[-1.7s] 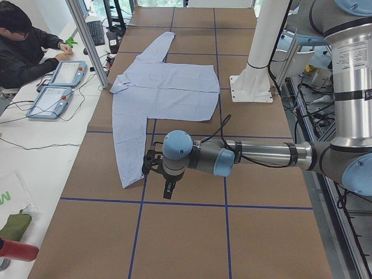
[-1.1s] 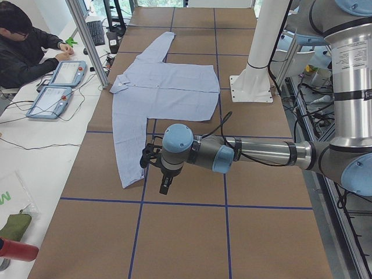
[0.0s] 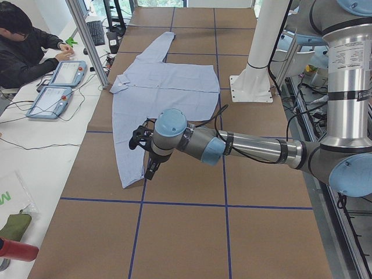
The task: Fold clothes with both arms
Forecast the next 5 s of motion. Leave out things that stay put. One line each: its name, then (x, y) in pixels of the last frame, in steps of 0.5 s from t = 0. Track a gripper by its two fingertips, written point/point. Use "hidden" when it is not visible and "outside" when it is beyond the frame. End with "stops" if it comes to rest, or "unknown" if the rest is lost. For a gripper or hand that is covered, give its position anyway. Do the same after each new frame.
robot's left gripper: (150, 176)/(160, 158) (135, 167)/(148, 150) (116, 162)/(130, 146) stops
robot's right gripper: (183, 1)/outside outside (177, 2)/outside (171, 16)/(172, 12) (170, 27)/(171, 23) (170, 31)/(171, 26) (171, 33)/(172, 29) (171, 35)/(172, 31) (171, 35)/(172, 33) (172, 34)/(172, 34) (167, 33)/(167, 33)

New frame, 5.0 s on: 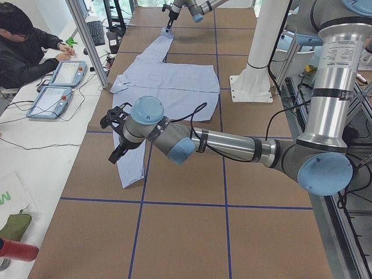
robot's left gripper: (115, 160)/(130, 144) (115, 160)/(130, 144) (115, 160)/(130, 144) (116, 161)/(131, 145) (116, 161)/(131, 145) (115, 161)/(130, 145) (113, 162)/(128, 147) (119, 181)/(130, 164) (129, 183)/(136, 166) (135, 179)/(137, 165) (136, 179)/(138, 167)
robot's right gripper: (167, 33)/(167, 33) (149, 37)/(149, 37) (141, 48)/(141, 48) (142, 71)/(142, 71) (149, 82)/(149, 81) (147, 75)/(150, 68) (140, 51)/(143, 43) (150, 23)/(150, 17) (157, 8)/(156, 3) (160, 6)/(158, 1) (160, 6)/(158, 1)

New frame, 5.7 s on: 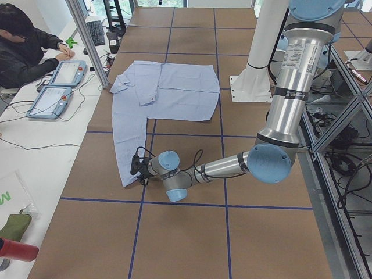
light blue shirt: (156, 102) (157, 100) (159, 98) (162, 95) (164, 92) stops
robot's left gripper: (138, 179)/(140, 170) (137, 164)/(138, 163) (132, 121)/(132, 121) (138, 82)/(138, 82) (148, 64)/(149, 63) (160, 62)/(162, 59) (163, 64)/(170, 56) (162, 71)/(171, 63) (167, 86)/(176, 77) (185, 108)/(190, 96) (198, 120)/(201, 108)
robot's right gripper: (160, 6)/(158, 1) (160, 6)/(158, 1) (160, 6)/(159, 1) (161, 6)/(159, 1) (161, 6)/(159, 1) (161, 6)/(159, 1) (160, 6)/(159, 1) (164, 18)/(166, 13) (181, 36)/(183, 31) (194, 45)/(196, 40) (196, 47)/(197, 42)

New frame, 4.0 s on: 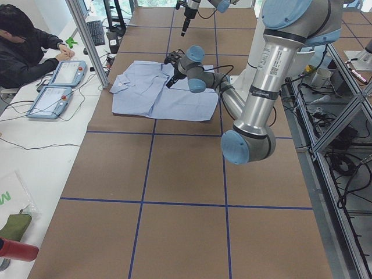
robot's left gripper: (168, 88)/(177, 79) (187, 110)/(192, 97) (199, 121)/(201, 108) (199, 122)/(201, 110) (201, 121)/(203, 110) (205, 121)/(207, 111) (206, 121)/(208, 112) (207, 116)/(207, 115) (207, 110)/(207, 110) stops
robot's right gripper: (182, 37)/(184, 32) (195, 46)/(196, 40) (196, 47)/(197, 42) (196, 47)/(197, 42) (196, 47)/(198, 42) (196, 47)/(197, 41) (196, 47)/(197, 41) (198, 48)/(199, 43) (203, 50)/(204, 45) (207, 54)/(209, 50) (209, 59)/(211, 56)

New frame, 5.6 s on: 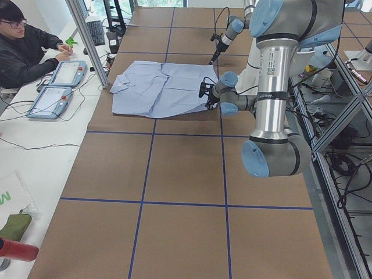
light blue shirt: (164, 90) (164, 90) (164, 90) (166, 89) (172, 84) (175, 82) (172, 85) (168, 88) (166, 90) stops
robot's left gripper: (206, 106)/(206, 106) (206, 105)/(206, 105) (206, 105)/(206, 105) (206, 105)/(206, 105) (209, 96)/(209, 96) (219, 79)/(219, 79) (194, 84)/(194, 84) (164, 91)/(165, 91) (150, 101)/(150, 101) (145, 108)/(146, 108) (144, 108)/(145, 106)
robot's right gripper: (209, 65)/(211, 62) (210, 66)/(211, 64) (210, 67)/(211, 65) (210, 67)/(210, 67) (210, 55)/(210, 55) (214, 32)/(214, 32) (203, 32)/(203, 32) (182, 37)/(182, 37) (164, 48)/(164, 48) (159, 56)/(160, 56) (157, 57)/(158, 56)

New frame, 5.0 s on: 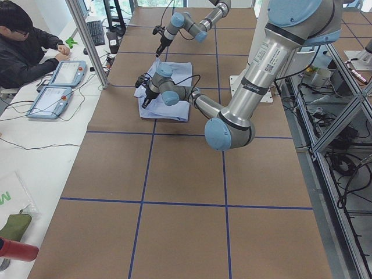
light blue shirt: (164, 91) (164, 92) (164, 92) (164, 92) (164, 92) (164, 92) (164, 92) (161, 93) (156, 95) (152, 96) (149, 97)
robot's left gripper: (144, 108)/(145, 106) (146, 106)/(154, 97) (163, 114)/(170, 103) (178, 119)/(183, 108) (182, 120)/(186, 108) (182, 119)/(186, 109) (184, 114)/(184, 114) (170, 115)/(170, 115) (137, 113)/(137, 113) (117, 106)/(117, 106) (110, 105)/(113, 102)
robot's right gripper: (157, 57)/(158, 56) (155, 52)/(158, 47) stops

